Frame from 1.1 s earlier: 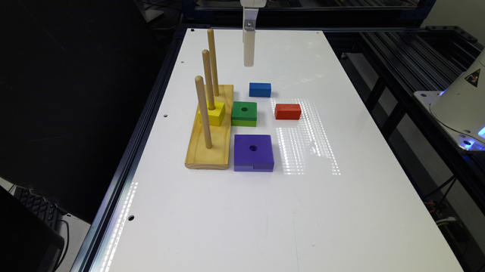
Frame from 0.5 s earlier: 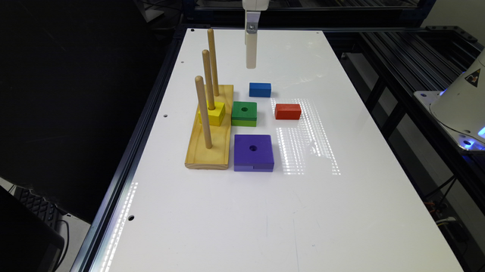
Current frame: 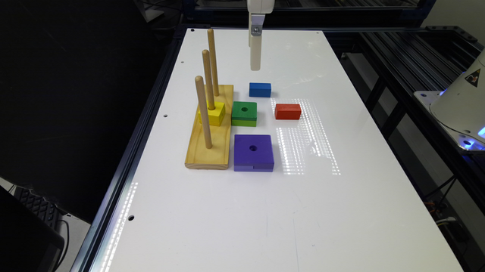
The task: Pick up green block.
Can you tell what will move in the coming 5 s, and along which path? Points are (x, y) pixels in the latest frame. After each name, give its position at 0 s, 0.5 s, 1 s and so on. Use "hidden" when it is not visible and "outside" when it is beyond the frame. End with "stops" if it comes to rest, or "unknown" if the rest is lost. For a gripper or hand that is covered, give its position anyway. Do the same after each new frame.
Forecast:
gripper: (254, 52) (259, 67) (259, 71) (257, 84) (255, 82) (252, 80) (247, 95) (245, 94) (245, 98) (245, 98) (246, 105)

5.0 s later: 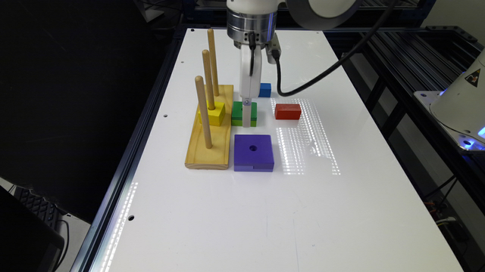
green square block: (244, 114) (244, 114) (244, 114) (244, 114) (244, 114) (244, 115) (244, 116) (244, 116) (244, 116) (246, 100) (247, 83)
gripper: (246, 105) (246, 106) (245, 105) (246, 110) (245, 111) (241, 111) (240, 112) (240, 112) (240, 111) (240, 98) (242, 80)

